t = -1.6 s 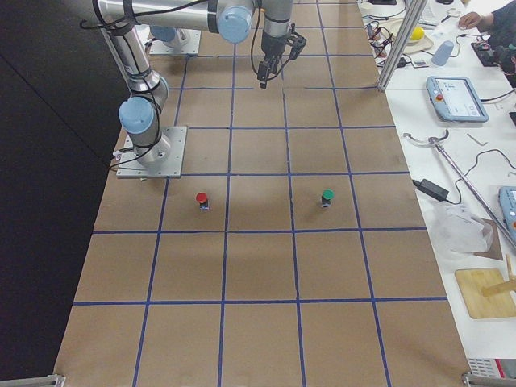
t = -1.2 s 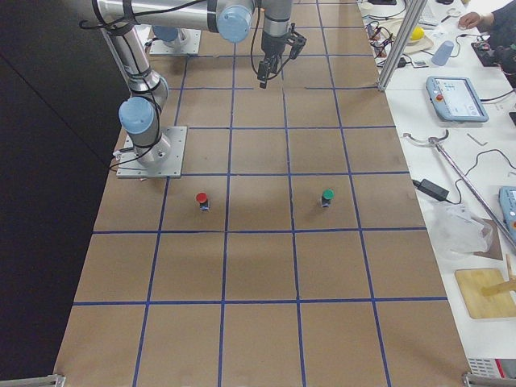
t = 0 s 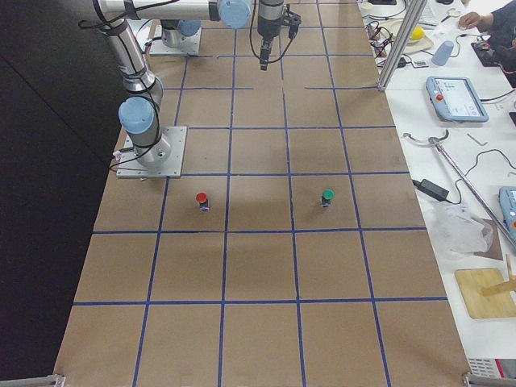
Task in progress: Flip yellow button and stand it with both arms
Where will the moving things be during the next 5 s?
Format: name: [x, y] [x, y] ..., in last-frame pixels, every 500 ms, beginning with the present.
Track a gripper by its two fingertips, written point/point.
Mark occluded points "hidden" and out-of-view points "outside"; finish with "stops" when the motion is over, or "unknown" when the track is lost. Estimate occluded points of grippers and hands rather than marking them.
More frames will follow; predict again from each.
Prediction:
robot's left gripper: outside outside outside/[261, 5] [269, 1]/[261, 6] [269, 1]/[261, 5] [268, 2]/[263, 5] [270, 1]/[266, 3] [268, 6]/[265, 5] [264, 9]/[262, 4] [270, 4]/outside [268, 6]/outside
robot's right gripper: [268, 54]/[264, 70] [268, 53]/[264, 69] [268, 54]/[264, 70] [272, 62]/[266, 78] [275, 72]/[268, 88] [281, 80]/[274, 95] [282, 83]/[275, 98] [283, 82]/[275, 97] [290, 80]/[279, 96] [307, 51]/[289, 67] [305, 22]/[283, 35]

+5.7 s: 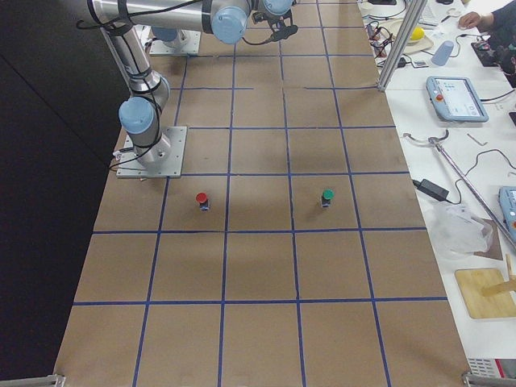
yellow push button: hidden hidden hidden hidden hidden hidden hidden hidden [260, 127] [261, 141] [263, 164]
robot's left gripper: [269, 8]/outside [268, 8]/outside [268, 8]/outside [269, 8]/outside [269, 8]/outside [268, 11]/outside [263, 17]/outside [262, 25]/[260, 10] [266, 21]/[265, 18] outside/[268, 3] outside
robot's right gripper: [285, 9]/[262, 19] [284, 4]/[261, 14] [283, 4]/[260, 13] [281, 4]/[260, 13] [276, 7]/[265, 11] [277, 7]/[266, 11] [284, 20]/[274, 24] [281, 56]/[274, 65] [269, 99]/[268, 109] [262, 140]/[267, 149] [260, 168]/[268, 174]

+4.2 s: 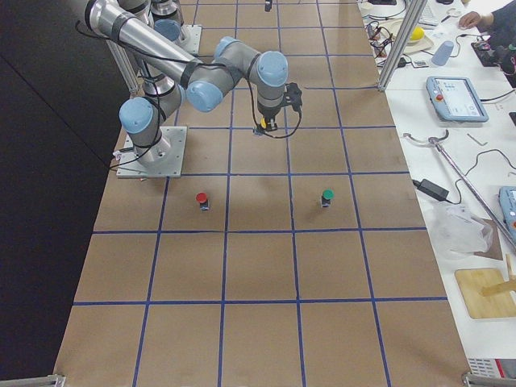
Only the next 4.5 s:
yellow push button: [260, 127] [262, 151] [264, 175] [265, 196] stops
robot's left gripper: [268, 11]/[267, 13] outside outside stops
robot's right gripper: [266, 119]/[269, 129] [259, 152]/[267, 159] [262, 179]/[271, 184] [263, 186]/[274, 189] [263, 188]/[274, 191] [259, 184]/[277, 191] [259, 167]/[275, 187] [266, 137]/[267, 162] [278, 97]/[269, 117] [272, 61]/[265, 78]

